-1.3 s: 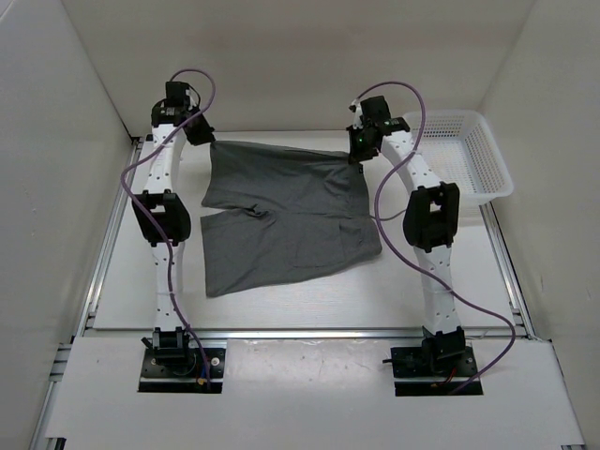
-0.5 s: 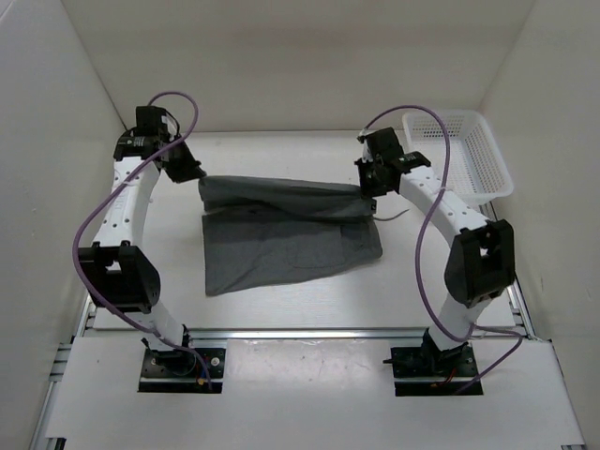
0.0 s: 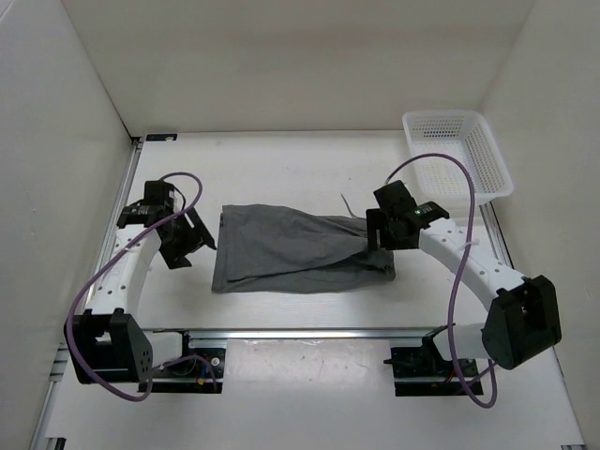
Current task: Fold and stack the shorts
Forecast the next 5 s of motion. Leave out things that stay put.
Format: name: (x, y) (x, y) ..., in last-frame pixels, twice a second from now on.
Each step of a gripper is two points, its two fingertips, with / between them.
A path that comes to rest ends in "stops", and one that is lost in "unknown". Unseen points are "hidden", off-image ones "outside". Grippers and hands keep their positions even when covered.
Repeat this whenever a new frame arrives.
robot's left gripper: (191, 262)/(214, 246) (209, 261)/(224, 250) (223, 272)/(235, 265) (232, 270)/(232, 270) (229, 247)/(229, 247) (227, 249)/(227, 249) (217, 236)/(217, 236) (205, 273)/(228, 257) (210, 255)/(228, 243) (211, 254)/(229, 243) (209, 248)/(228, 239)
robot's right gripper: (375, 247)/(404, 245) (384, 256)/(384, 256) (385, 269)/(385, 269) (373, 264)/(384, 267) (370, 245)/(381, 262) (374, 254)/(376, 259) (387, 235)/(387, 235) (374, 277)/(391, 288) (377, 245)/(379, 246) (374, 265)/(386, 271) (385, 251)/(412, 263)

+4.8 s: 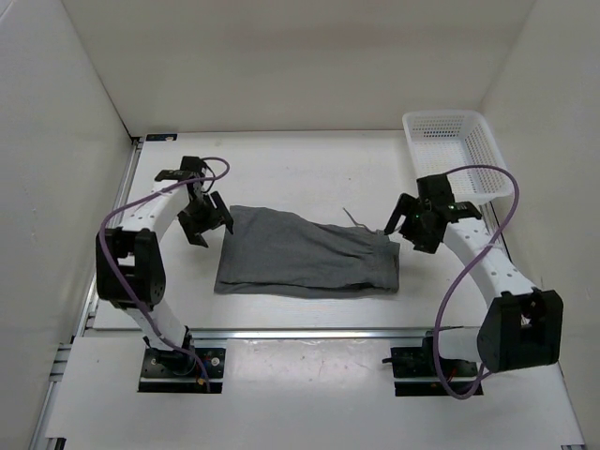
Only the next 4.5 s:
grey shorts: (299, 256) (299, 256) (300, 253) (294, 250) (277, 253) (263, 258) (261, 257) (260, 257) stops
robot's left gripper: (208, 245)/(230, 233) (210, 252)/(228, 242) (221, 253)/(234, 246) (223, 253)/(236, 246) (216, 257)/(216, 257) (217, 257)/(217, 257) (202, 252)/(207, 248) (234, 223)/(239, 221) (219, 236)/(221, 235) (212, 252)/(214, 251)
robot's right gripper: (387, 233)/(414, 246) (377, 266)/(402, 277) (391, 258)/(391, 258) (365, 214)/(365, 214) (296, 214)/(296, 214) (222, 237)/(237, 228) (288, 227)/(288, 227) (321, 240)/(321, 240) (291, 254)/(315, 248) (295, 257)/(295, 257)

